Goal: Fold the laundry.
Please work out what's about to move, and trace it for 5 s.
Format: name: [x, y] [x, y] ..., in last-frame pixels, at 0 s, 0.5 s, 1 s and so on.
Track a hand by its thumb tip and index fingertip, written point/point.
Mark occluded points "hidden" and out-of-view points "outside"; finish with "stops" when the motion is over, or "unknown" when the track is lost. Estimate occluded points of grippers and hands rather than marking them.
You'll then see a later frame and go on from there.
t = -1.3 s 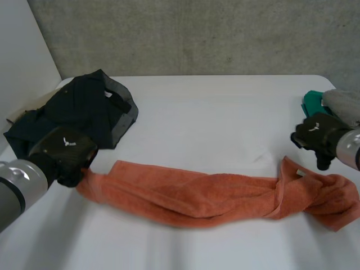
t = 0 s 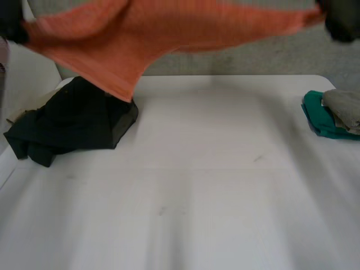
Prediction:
orange towel: [149, 29] [169, 103] [188, 178] [188, 174] [189, 174] [191, 173] [191, 170] [191, 172] [191, 174] [192, 172] [190, 152]
left robot hand: [27, 38]/[26, 28] [50, 83]/[52, 73] [73, 127]/[78, 117] [86, 168]/[94, 147] [98, 200]/[112, 171] [106, 210]/[122, 181] [107, 192]/[119, 169] [106, 182]/[116, 161] [106, 193]/[117, 170] [103, 194]/[116, 170] [74, 147]/[84, 127]
right robot hand: [328, 24]/[322, 12] [320, 79]/[313, 69] [312, 134]/[305, 125] [288, 135]/[282, 123] [286, 142]/[278, 131] [283, 148]/[275, 137] [281, 151]/[273, 140] [289, 145]/[281, 134] [289, 148]/[281, 137] [291, 148]/[283, 137] [329, 110]/[324, 98]

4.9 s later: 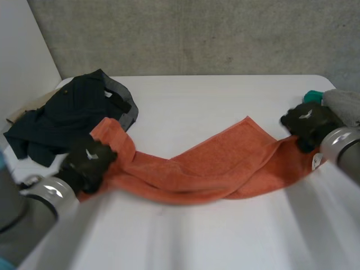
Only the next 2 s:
orange towel: [194, 169] [191, 99] [199, 57] [205, 89] [205, 168]
left robot hand: [99, 183]/[112, 161] outside outside [91, 109]/[97, 94] [87, 210]/[100, 187]
right robot hand: [298, 142]/[290, 132] outside outside [344, 90]/[338, 76] [359, 195]/[353, 183]

